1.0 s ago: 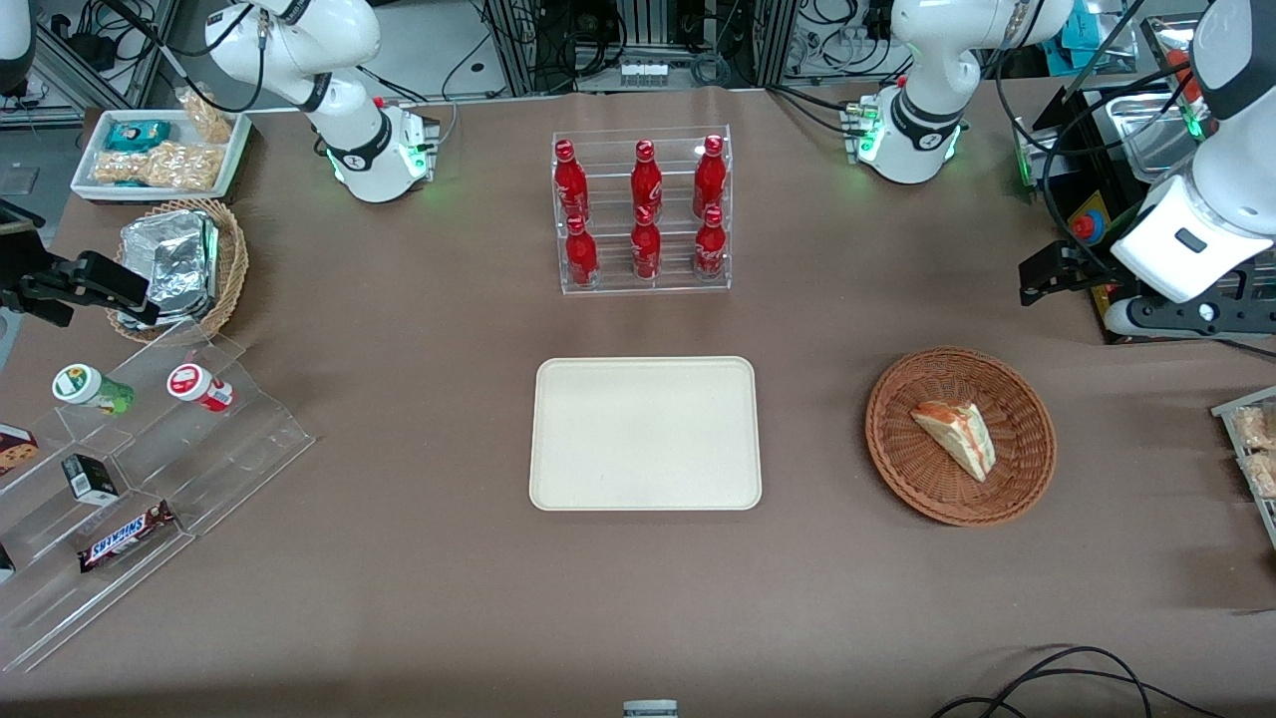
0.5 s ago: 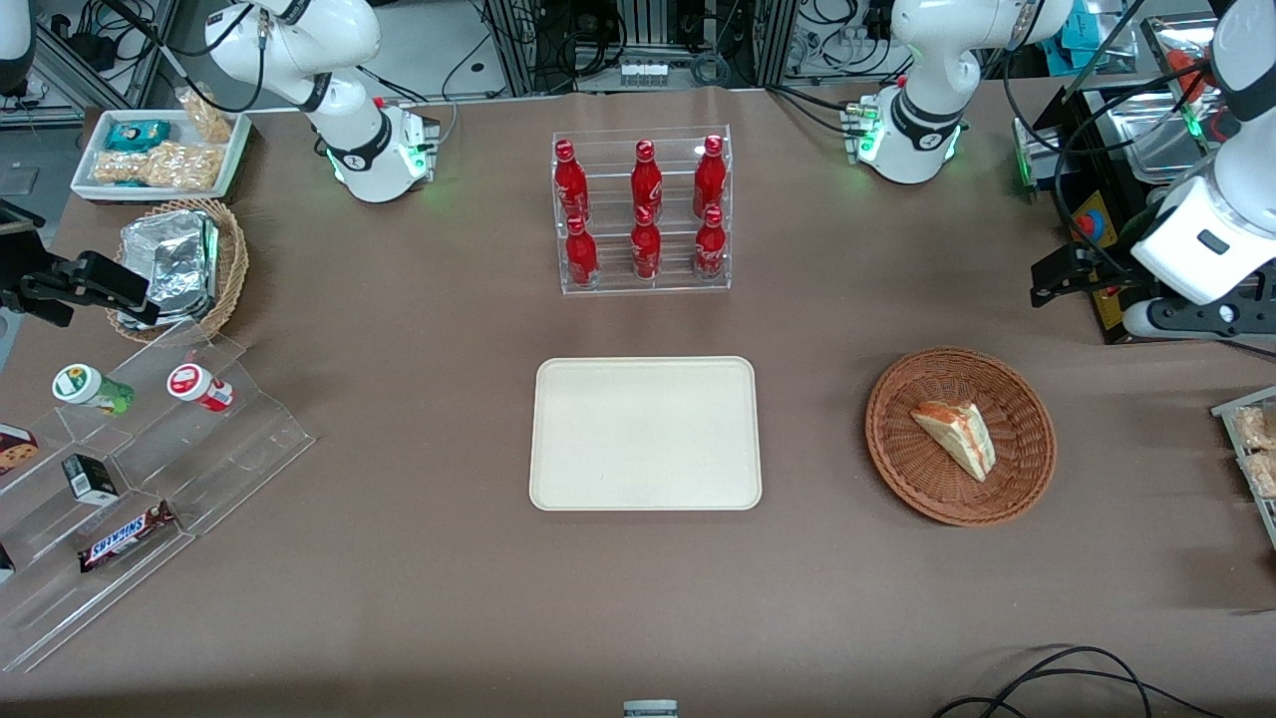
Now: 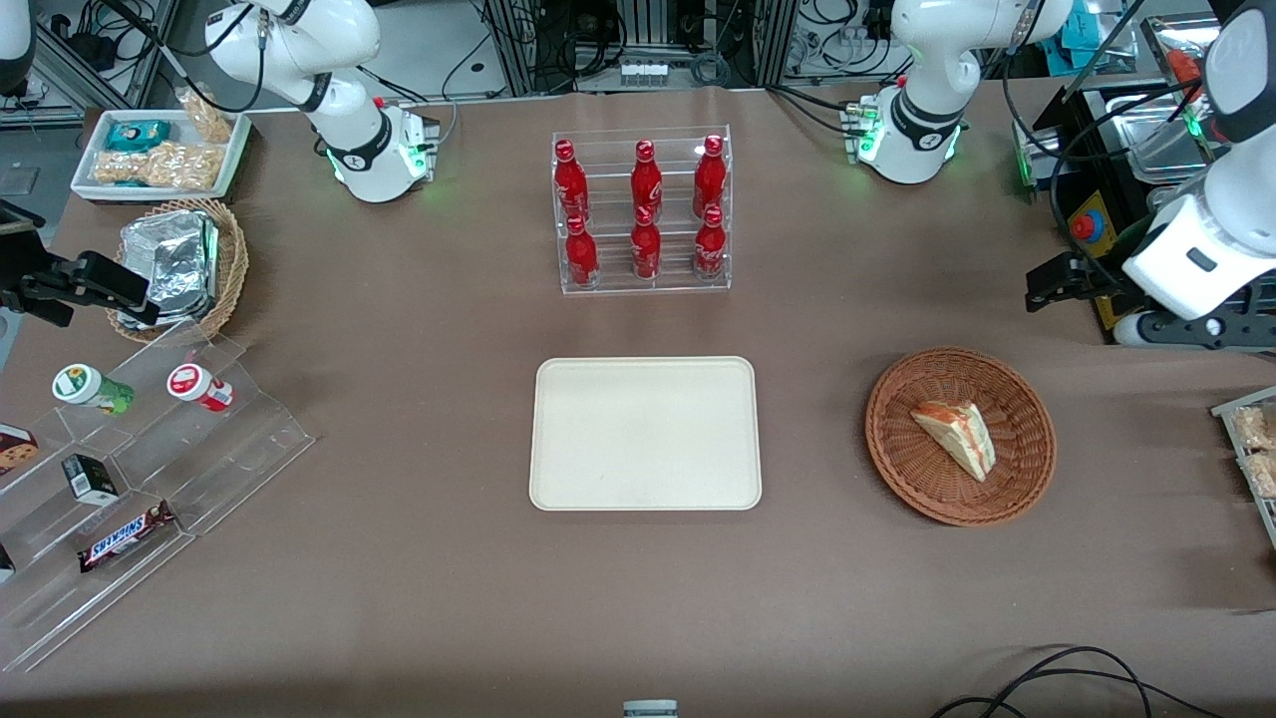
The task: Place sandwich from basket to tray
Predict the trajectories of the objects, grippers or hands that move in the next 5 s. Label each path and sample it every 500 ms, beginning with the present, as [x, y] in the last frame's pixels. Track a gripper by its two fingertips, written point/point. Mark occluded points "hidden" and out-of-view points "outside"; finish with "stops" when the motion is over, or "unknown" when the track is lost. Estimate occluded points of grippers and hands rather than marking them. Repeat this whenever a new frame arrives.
triangular wrapped sandwich: [957, 435] [957, 435] [957, 435] [957, 435] [962, 429] [955, 414] [808, 451] [703, 454] [657, 451] stops
right gripper: [1140, 341]/[1188, 341] [1070, 407]/[1114, 407] [1022, 428]/[1057, 414] [979, 447]/[1004, 425] [974, 444]/[990, 426] [964, 431]/[981, 415] [803, 456]/[827, 450] [695, 455]/[717, 453] [647, 452]/[669, 452] [640, 433]/[678, 431] [713, 382]/[757, 375]

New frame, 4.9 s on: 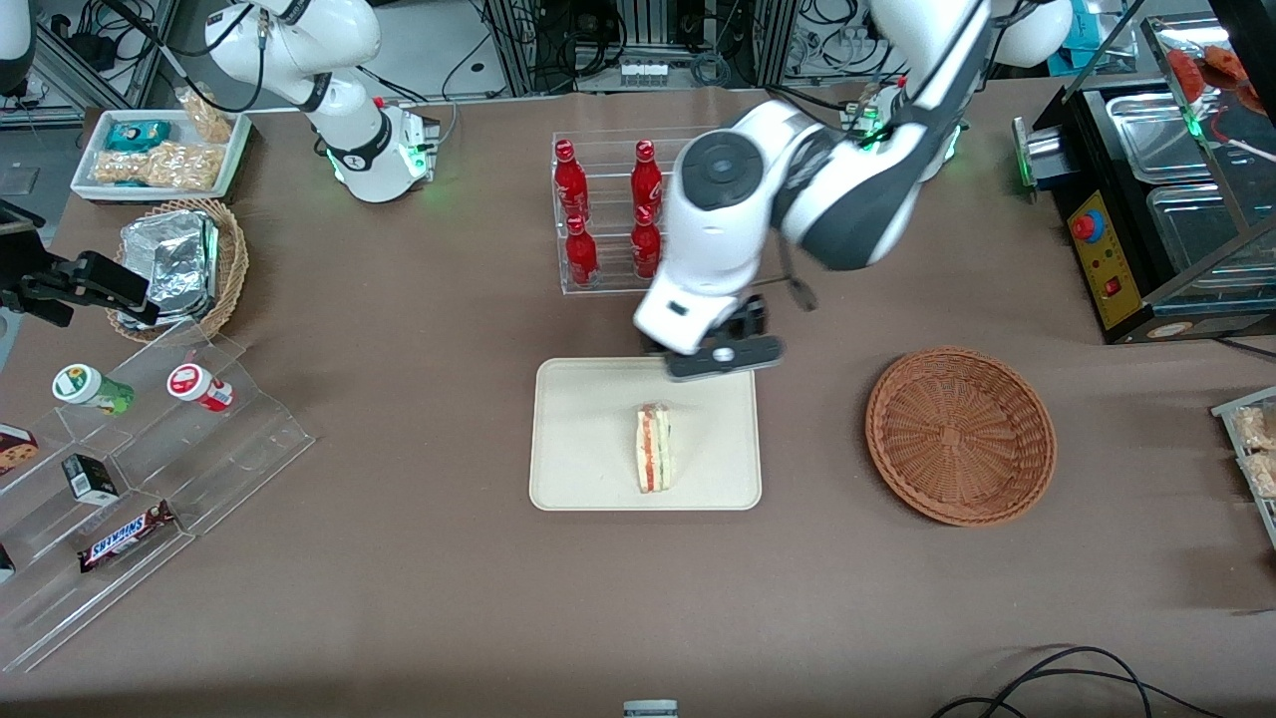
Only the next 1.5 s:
right gripper: [696, 379]/[740, 373] [867, 406]/[909, 392] [1007, 355]/[1053, 344] [1114, 329]/[1162, 324]

